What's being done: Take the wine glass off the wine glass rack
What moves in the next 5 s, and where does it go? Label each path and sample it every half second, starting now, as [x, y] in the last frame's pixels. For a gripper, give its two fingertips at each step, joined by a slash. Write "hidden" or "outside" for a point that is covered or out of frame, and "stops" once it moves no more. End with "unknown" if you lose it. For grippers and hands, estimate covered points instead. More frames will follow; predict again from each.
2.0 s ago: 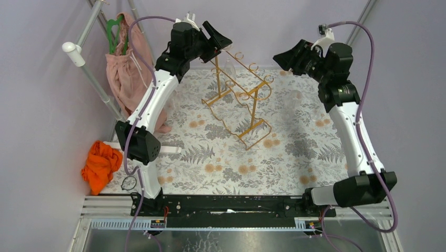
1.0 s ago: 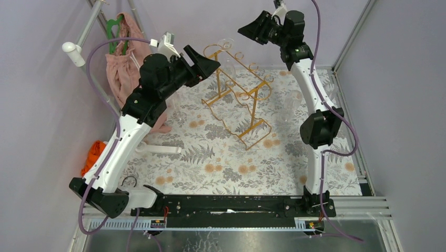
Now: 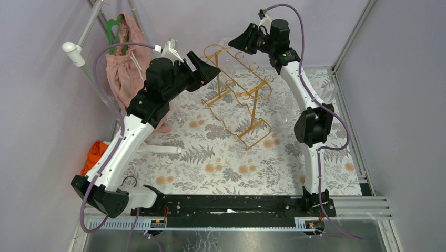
clear wine glass: [229, 61] [227, 60] [227, 60] [227, 59] [227, 58] [225, 58] [225, 56] [226, 54] [227, 54] [231, 52] [235, 48]
robot's right gripper: [229, 44]/[231, 46] [230, 45]/[231, 45] [230, 45]/[232, 45] [231, 42]/[233, 43] [231, 41]/[232, 41] [231, 41]/[232, 41] [231, 39]/[231, 40] [233, 36]/[233, 37] [235, 36]/[235, 37] [238, 35]/[238, 35] [243, 30]/[243, 31]

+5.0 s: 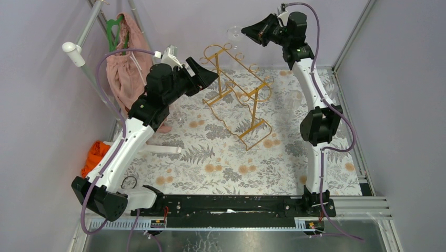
clear wine glass: [236, 48] [246, 45] [255, 43] [267, 41] [279, 54] [284, 76] [287, 94] [283, 99] [277, 100] stops
robot's left gripper: [205, 80]/[216, 74] [205, 82]/[216, 75] [204, 83]/[216, 76] [202, 83]/[213, 76] [200, 85]/[210, 79] [203, 85]/[213, 80] [216, 81]/[222, 84] [231, 84]/[224, 97] [240, 88]/[228, 100] [246, 89]/[233, 102] [250, 87]/[237, 100]
robot's right gripper: [243, 30]/[243, 31] [255, 28]/[255, 29] [267, 26]/[267, 26] [278, 24]/[278, 24] [297, 48]/[297, 48] [310, 78]/[310, 77] [305, 86]/[305, 86] [308, 95]/[308, 95] stops

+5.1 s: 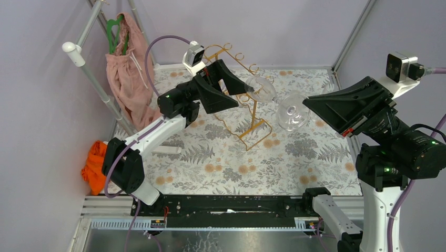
clear wine glass: [277, 101] [266, 105] [258, 109] [254, 110] [254, 109] [253, 106] [249, 105] [228, 85] [196, 63] [181, 76] [175, 88]
robot's left gripper: [250, 86]/[237, 99] [246, 93]/[232, 106] [227, 107]/[217, 119] [229, 112]/[227, 114] [229, 111]/[227, 113] [230, 108]/[229, 111] [224, 110]/[222, 112] [210, 96]/[209, 98] [185, 69]/[187, 69] [169, 85]/[172, 84] [174, 91]/[176, 91]
robot's right gripper: [306, 96]/[306, 95] [304, 103]/[304, 103] [306, 109]/[305, 108] [310, 103]/[309, 103] [311, 98]/[310, 97] [308, 102]/[302, 97] [305, 102]/[297, 96] [299, 101]/[293, 96] [295, 99]/[292, 97] [293, 99]/[292, 97] [292, 96]/[291, 95]

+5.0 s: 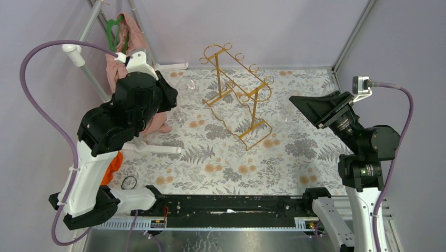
clear wine glass: [174, 87] [189, 108] [203, 127] [211, 137] [211, 140] stops
robot's left gripper: [173, 91]/[176, 91] [195, 106]/[197, 106] [204, 127]/[206, 127] [215, 137]/[217, 137] [214, 137]/[217, 138] [209, 137]/[212, 137] [210, 135]/[212, 135] [212, 137]/[214, 137] [213, 137]/[216, 137] [212, 136]/[220, 137] [211, 134]/[220, 134]

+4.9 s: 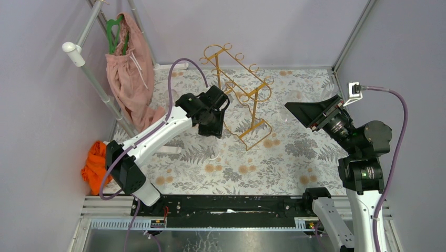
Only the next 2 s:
robot's left gripper: [211, 136]/[220, 136] [211, 125]/[220, 126] [195, 96]/[205, 95] [166, 98]/[175, 95] [145, 103]/[150, 101]
robot's right gripper: [287, 102]/[290, 104] [288, 102]/[292, 104] [301, 100]/[311, 103] [303, 100]/[317, 105] [317, 102]/[337, 111]

